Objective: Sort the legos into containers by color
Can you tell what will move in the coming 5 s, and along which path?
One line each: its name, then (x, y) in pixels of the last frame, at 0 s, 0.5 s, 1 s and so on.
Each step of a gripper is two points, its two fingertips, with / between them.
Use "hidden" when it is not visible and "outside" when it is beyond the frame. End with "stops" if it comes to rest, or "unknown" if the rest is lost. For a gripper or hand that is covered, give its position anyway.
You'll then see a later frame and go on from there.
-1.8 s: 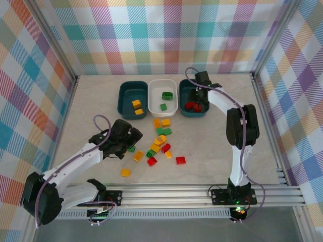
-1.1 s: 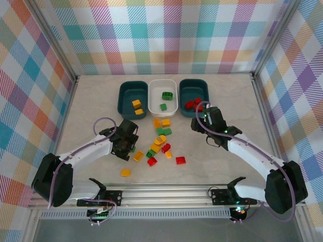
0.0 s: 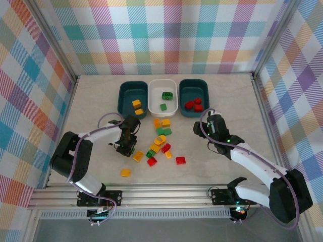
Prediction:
small green lego: (132, 149) (139, 127) (161, 103) (169, 102) stops
rectangular yellow lego: (138, 156) (138, 156) (138, 156) (138, 156) (138, 156) (138, 156) (138, 157) (138, 148) (138, 121) (137, 103) (138, 106)
robot's left gripper: (128, 153)/(131, 147) (137, 129)/(140, 124) (162, 100)/(166, 96) (159, 103)/(169, 96) (132, 143)/(145, 144) (132, 151)/(144, 155) (134, 155)/(143, 158) (135, 153)/(140, 154) (131, 109)/(135, 108) (133, 100)/(139, 99) (125, 103)/(138, 98)
robot's right gripper: (197, 125)/(207, 127) (196, 125)/(206, 127) (196, 125)/(206, 127) (197, 125)/(207, 127) (197, 125)/(207, 127) (197, 125)/(207, 127) (197, 125)/(207, 127) (196, 126)/(207, 128) (196, 126)/(206, 128) (195, 126)/(205, 128) (187, 130)/(198, 130)

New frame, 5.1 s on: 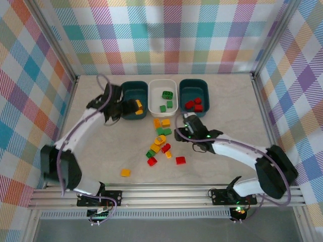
studded red lego: (166, 148) hidden hidden hidden hidden hidden (192, 100) stops
robot's left gripper: (121, 114)/(135, 108) (117, 144)/(132, 135) (117, 144)/(132, 136) (118, 144)/(133, 135) (128, 144)/(144, 139) (137, 147)/(152, 146) (154, 134)/(167, 132) (155, 133)/(166, 131) (158, 132)/(164, 131) (160, 127)/(165, 127) (162, 99)/(167, 98)
robot's right gripper: (177, 132)/(189, 130) (161, 151)/(171, 142) (162, 152)/(169, 144) (166, 142)/(172, 136) (189, 101)/(197, 101) (188, 98)/(199, 98) (191, 121)/(202, 121) (195, 122)/(206, 123) stops

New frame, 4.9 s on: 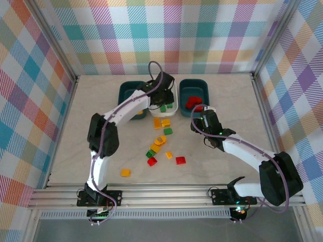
square yellow lego: (126, 172) (126, 172) (126, 172) (126, 172) (126, 172) (126, 172) (126, 172) (126, 172) (125, 170) hidden (135, 104)
robot's left gripper: (164, 100)/(169, 99) (160, 98)/(167, 96) (148, 110)/(159, 106) (124, 160)/(130, 150) (124, 171)/(127, 160) (125, 175)/(128, 163) (125, 179)/(128, 168) (125, 177)/(128, 168) (125, 173)/(127, 166) (129, 128)/(132, 122) (136, 105)/(140, 100)

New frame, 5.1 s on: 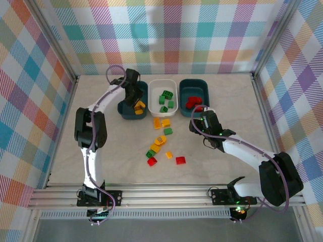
small yellow lego: (169, 155) (169, 155) hidden hidden hidden hidden hidden (142, 107) stops
robot's left gripper: (134, 104)/(139, 98) (135, 101)/(143, 92) (118, 136)/(131, 124) (116, 145)/(129, 133) (110, 146)/(123, 133) (121, 150)/(132, 139) (122, 149)/(133, 138) (129, 145)/(141, 136) (139, 144)/(152, 137) (138, 143)/(151, 136) (136, 139)/(151, 133)
robot's right gripper: (193, 123)/(204, 124) (187, 125)/(199, 125) (164, 152)/(173, 145) (165, 155)/(170, 152) (156, 137)/(159, 135) (140, 106)/(143, 105) (137, 104)/(144, 101) (167, 126)/(178, 123) (174, 160)/(186, 157) (177, 160)/(185, 158) (178, 137)/(186, 136)

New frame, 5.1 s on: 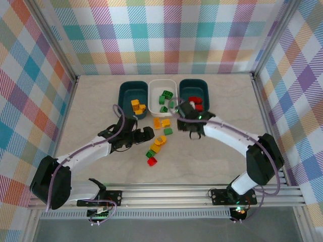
square red lego: (152, 161) (152, 161) (152, 161) hidden hidden hidden hidden hidden (188, 108) stops
robot's left gripper: (137, 140)/(152, 135) (141, 150)/(156, 150) (145, 157)/(159, 160) (150, 160)/(162, 165) (150, 162)/(162, 167) (150, 163)/(157, 166) (161, 152)/(166, 154) (184, 108)/(189, 109) (186, 104)/(196, 106) (169, 110)/(183, 114) (144, 152)/(157, 158)
robot's right gripper: (181, 124)/(189, 123) (189, 99)/(197, 100) (190, 99)/(202, 100) (193, 115)/(204, 116) (194, 118)/(205, 119) (193, 118)/(204, 119) (198, 120)/(209, 122) (210, 121)/(222, 127) (210, 120)/(222, 126) (207, 119)/(219, 125) (203, 120)/(214, 126)

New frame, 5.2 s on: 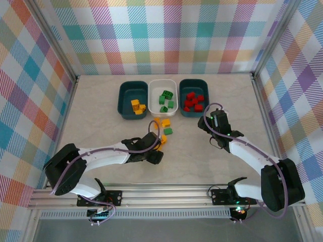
robot's left gripper: (146, 149)/(158, 155) (149, 151)/(157, 156) (149, 152)/(157, 156) (153, 154)/(157, 156) (151, 118)/(155, 119) (165, 98)/(169, 98) (157, 93)/(172, 94) (117, 137)/(134, 131) (111, 144)/(127, 136) (110, 145)/(126, 137) (108, 146)/(125, 138)
robot's right gripper: (203, 120)/(214, 125) (202, 120)/(213, 125) (202, 120)/(213, 125) (202, 121)/(213, 125) (201, 121)/(212, 126) (200, 121)/(211, 126) (195, 123)/(206, 126) (158, 133)/(171, 130) (154, 141)/(167, 142) (146, 138)/(159, 138) (148, 139)/(156, 137)

